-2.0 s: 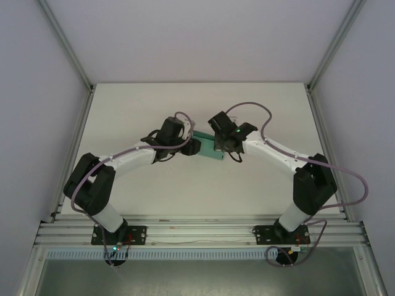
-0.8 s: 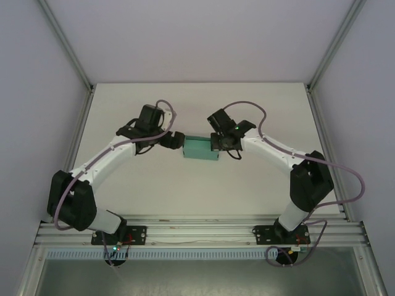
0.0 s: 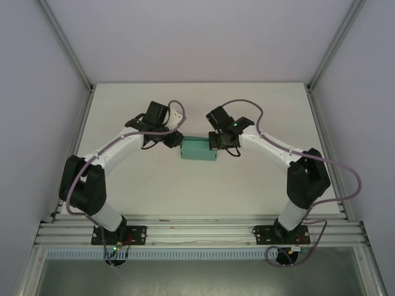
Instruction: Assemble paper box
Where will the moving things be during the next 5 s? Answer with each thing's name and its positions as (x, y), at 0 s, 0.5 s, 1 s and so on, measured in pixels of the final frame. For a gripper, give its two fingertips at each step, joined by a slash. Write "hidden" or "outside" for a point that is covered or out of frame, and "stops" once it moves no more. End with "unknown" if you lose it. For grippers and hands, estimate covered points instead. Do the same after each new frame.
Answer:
robot's left gripper: (178, 136)/(183, 139) (182, 138)/(182, 138) (181, 141)/(181, 141) (181, 141)/(181, 141) (181, 140)/(181, 140) (180, 143)/(180, 143) (181, 153)/(181, 153) (182, 149)/(182, 149) (185, 148)/(185, 148) stops
robot's right gripper: (214, 144)/(214, 144) (214, 144)/(214, 144) (213, 146)/(213, 146) (213, 146)/(213, 146) (213, 146)/(213, 146) (212, 146)/(212, 145) (213, 147)/(213, 147) (213, 149)/(220, 147) (210, 144)/(221, 140) (217, 131)/(222, 130) (217, 133)/(222, 133)

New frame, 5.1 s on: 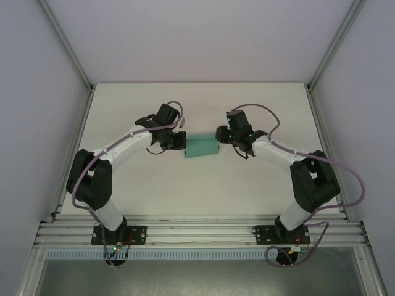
robot's left gripper: (186, 147)/(186, 147) (178, 149)/(186, 150) (172, 136)/(184, 132) (182, 143)/(183, 143) (185, 139)/(185, 139) (181, 137)/(188, 136) (177, 133)/(193, 131) (182, 140)/(189, 138) (186, 137)/(187, 136) (188, 135)/(188, 135) (190, 135)/(190, 135)
robot's right gripper: (216, 134)/(221, 133) (213, 134)/(217, 133) (213, 134)/(217, 133) (214, 135)/(216, 135) (216, 134)/(217, 134) (214, 133)/(222, 131) (210, 130)/(222, 127) (210, 139)/(218, 136) (211, 138)/(221, 136) (207, 141)/(220, 125) (203, 149)/(208, 134)

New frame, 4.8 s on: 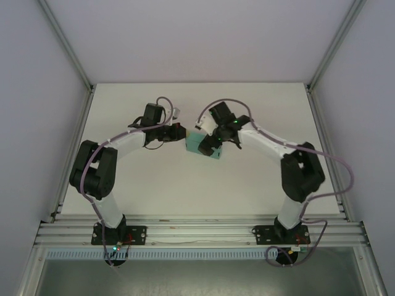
teal paper box: (204, 145) (208, 140) (221, 136) (223, 137) (223, 138) (222, 138) (214, 144) (211, 141) (210, 138) (209, 136) (206, 136)
robot's left gripper: (189, 135)/(189, 135) (188, 135)/(192, 135) (164, 138)/(180, 134) (166, 142)/(180, 138) (200, 150)/(213, 146) (205, 146)/(217, 142) (202, 142)/(215, 138) (200, 139)/(213, 135) (198, 142)/(209, 138) (203, 134)/(204, 134) (198, 136)/(205, 134)
robot's right gripper: (202, 148)/(209, 130) (208, 147)/(211, 135) (220, 143)/(225, 132) (206, 153)/(217, 135) (226, 133)/(244, 129) (223, 137)/(237, 135) (216, 143)/(229, 142) (212, 142)/(222, 143) (209, 141)/(217, 143) stops

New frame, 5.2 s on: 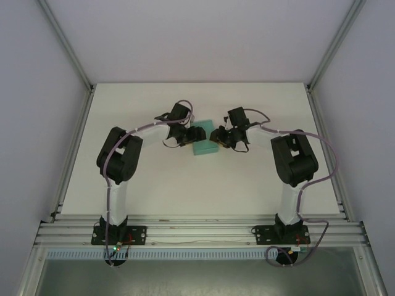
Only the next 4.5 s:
robot's left gripper: (196, 142)/(207, 140) (195, 154)/(205, 152) (198, 151)/(201, 150) (185, 138)/(197, 134) (192, 130)/(201, 127) (199, 126)/(199, 126) (195, 129)/(204, 126) (176, 115)/(194, 111) (115, 136)/(136, 131) (111, 138)/(133, 134)
robot's right gripper: (209, 141)/(213, 142) (207, 142)/(211, 143) (210, 139)/(214, 140) (209, 139)/(214, 140) (210, 139)/(214, 140) (211, 138)/(215, 139) (210, 138)/(219, 139) (213, 129)/(231, 129) (260, 139)/(282, 140) (269, 139)/(291, 142)

